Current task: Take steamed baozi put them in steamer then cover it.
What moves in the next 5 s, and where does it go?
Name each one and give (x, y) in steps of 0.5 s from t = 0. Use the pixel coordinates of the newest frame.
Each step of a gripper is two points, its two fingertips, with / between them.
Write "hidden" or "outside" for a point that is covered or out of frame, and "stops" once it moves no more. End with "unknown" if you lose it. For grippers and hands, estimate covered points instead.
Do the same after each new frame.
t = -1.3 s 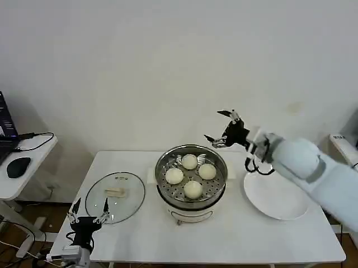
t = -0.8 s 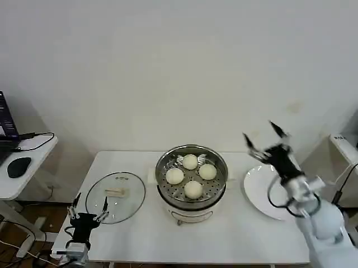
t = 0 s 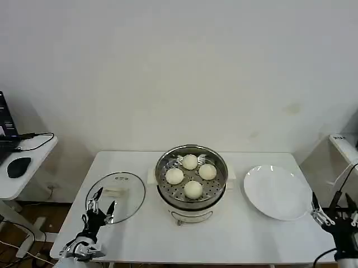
glass lid with cream handle: (115, 198) (115, 198) (115, 198) (115, 198) (115, 198) (109, 192) (111, 179) (125, 165) (155, 161) (181, 165) (189, 169)
robot's left gripper: (106, 189)/(117, 201) (110, 185)/(116, 197) (111, 180)/(116, 192) (115, 182)/(115, 182) (116, 182)/(116, 182) (110, 178)/(110, 178) (98, 162)/(98, 162) (118, 145)/(118, 145) (153, 142)/(153, 142) (181, 146)/(181, 146) (190, 148)/(190, 148)
robot's right gripper: (317, 188)/(346, 190) (324, 199)/(354, 202) (327, 202)/(357, 206) (328, 203)/outside (327, 203)/(357, 207) (320, 202)/(349, 206) (315, 201)/(344, 204) (313, 203)/(342, 206) (309, 205)/(337, 207) (306, 207)/(333, 209) (302, 207)/(329, 209)

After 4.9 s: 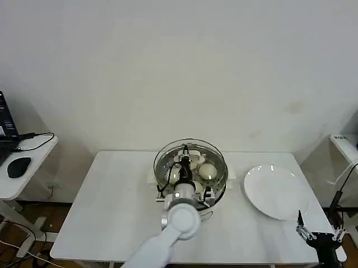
robot's left gripper: (190, 148)/(190, 148) (193, 152)/(193, 152) (193, 153)/(193, 153) (192, 146)/(192, 161) (192, 146)/(193, 161) (192, 145)/(192, 160) (193, 146)/(194, 160) (194, 146)/(196, 161) (194, 151)/(197, 167) (180, 151)/(189, 167) (116, 154)/(140, 161)
robot's right gripper: (303, 207)/(330, 209) (301, 208)/(328, 209) (299, 208)/(326, 209) (298, 208)/(324, 209) (296, 208)/(322, 209) (294, 208)/(320, 208) (293, 208)/(319, 208) (293, 208)/(319, 209) (292, 209)/(318, 209) (291, 209)/(317, 209) (278, 209)/(303, 208)

